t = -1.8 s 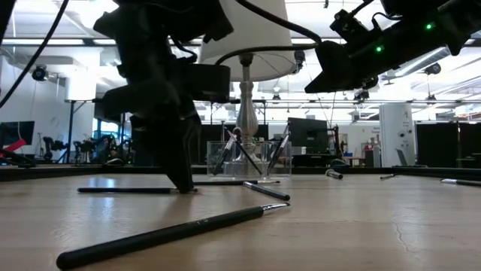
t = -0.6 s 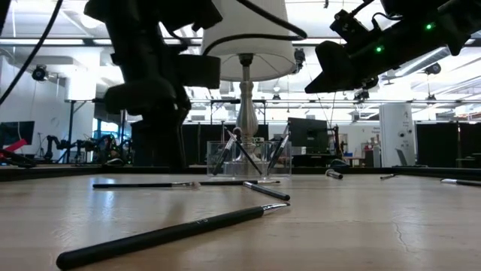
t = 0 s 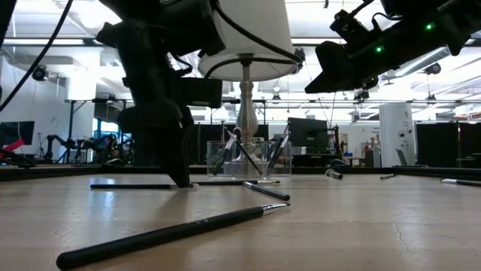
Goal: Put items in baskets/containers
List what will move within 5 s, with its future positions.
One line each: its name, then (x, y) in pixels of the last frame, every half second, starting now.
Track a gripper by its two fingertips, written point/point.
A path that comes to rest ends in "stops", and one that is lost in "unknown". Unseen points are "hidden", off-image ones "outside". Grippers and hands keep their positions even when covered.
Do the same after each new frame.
black makeup brush with pale bristles: (144, 186) (143, 187) (138, 182) (134, 177) (136, 180) (137, 184) (139, 186) (143, 185) (159, 152) (196, 96) (211, 97)
robot's left gripper: (184, 181)/(183, 183) (178, 188)/(176, 191) (172, 192)/(171, 192) (168, 166)/(168, 166) (175, 158)/(175, 158) (175, 177)/(173, 179) (177, 184)/(175, 188) (179, 184)/(179, 184) (192, 140)/(192, 140) (202, 76)/(202, 76) (209, 74)/(209, 74)

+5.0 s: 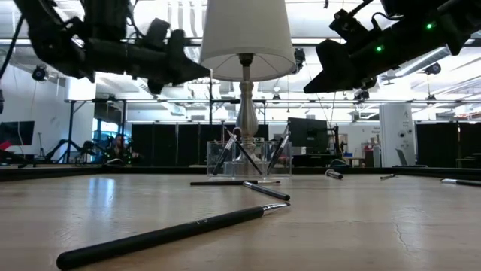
black makeup brush with pale bristles: (211, 97) (201, 119) (147, 174) stops
robot's left gripper: (209, 74)/(209, 74) (219, 95)/(219, 95) (207, 119)/(207, 119) (159, 138)/(159, 138) (168, 157)/(168, 157) (171, 168)/(172, 168) (169, 171)/(169, 172) (165, 164)/(165, 164) (163, 160)/(163, 161) (161, 160)/(161, 161) (161, 162)/(160, 164)

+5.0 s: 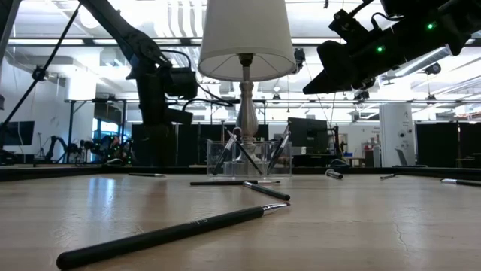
black makeup brush with pale bristles: (147, 175) (147, 175) (148, 175) (150, 166) (152, 151) (153, 137) (179, 103) (204, 93) (220, 117) (217, 135) (219, 149)
robot's left gripper: (161, 162)/(160, 164) (157, 171)/(155, 174) (166, 170)/(163, 174) (164, 176)/(164, 177) (164, 166)/(164, 166) (173, 125)/(173, 125) (190, 73)/(190, 73) (200, 62)/(200, 62) (220, 92)/(220, 92) (216, 108)/(218, 107) (202, 98)/(204, 98)

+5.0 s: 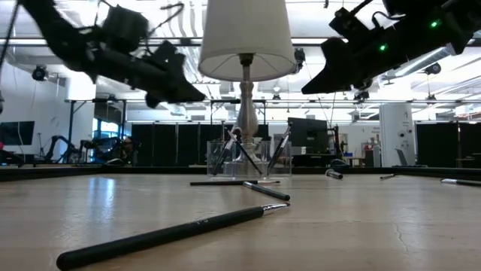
black makeup brush with silver ferrule: (469, 183) (469, 183) (469, 183) (469, 183) (469, 183) (465, 182) (446, 178) (426, 173) (368, 132) (288, 86) (256, 95)
robot's left gripper: (202, 98)/(204, 98) (165, 98)/(165, 97) (156, 112)/(156, 111) (155, 115)/(155, 115) (154, 117)/(154, 117) stops
robot's right gripper: (303, 91)/(303, 91) (370, 106)/(370, 106) (428, 147)/(429, 147) (431, 164)/(440, 163) (447, 185)/(460, 184) (440, 184)/(445, 184) (417, 181)/(420, 182) (378, 160)/(378, 160) (336, 109)/(337, 109) (281, 56)/(282, 56) (256, 76)/(256, 76)

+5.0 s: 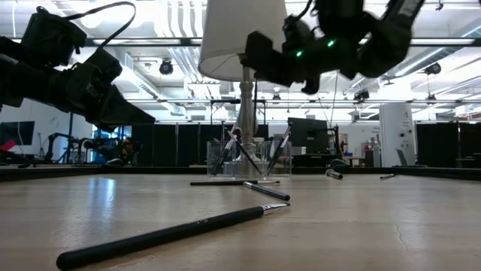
black makeup brush with silver ferrule: (256, 95) (247, 124) (238, 124) (238, 134) (245, 142) (247, 146) (248, 149) (248, 151) hidden hidden hidden
robot's left gripper: (153, 120)/(153, 120) (153, 121)/(153, 121) (153, 121)/(153, 121) (153, 121)/(153, 121) (153, 121)/(153, 121) (152, 123)/(152, 123) (148, 128)/(148, 128) (133, 126)/(133, 126) (133, 135)/(133, 135) stops
robot's right gripper: (256, 76)/(256, 76) (249, 91)/(249, 91) (242, 88)/(242, 88) (237, 101)/(237, 101) (244, 107)/(244, 107) (251, 113)/(256, 114) (264, 97)/(265, 98) (266, 101)/(266, 101) (253, 121)/(256, 122) (237, 172)/(251, 174) (242, 181)/(251, 181)

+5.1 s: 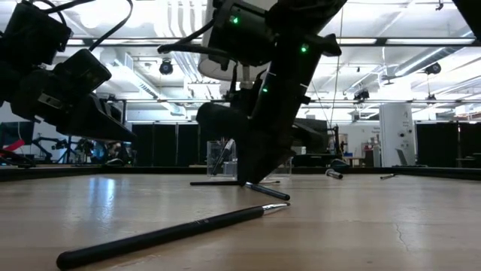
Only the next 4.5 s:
small-tipped black makeup brush: (266, 190) (279, 183) (293, 176) (318, 181) (344, 183) (367, 182) (372, 181) (361, 175) (357, 181) (357, 181)
robot's right gripper: (243, 185)/(251, 185) (244, 184)/(245, 184) (253, 121)/(253, 121) (287, 98)/(287, 98) (301, 154)/(309, 154) (329, 179)/(335, 178) (331, 183)/(334, 182) (326, 173)/(326, 173) (300, 116)/(300, 116) (308, 165)/(315, 166)

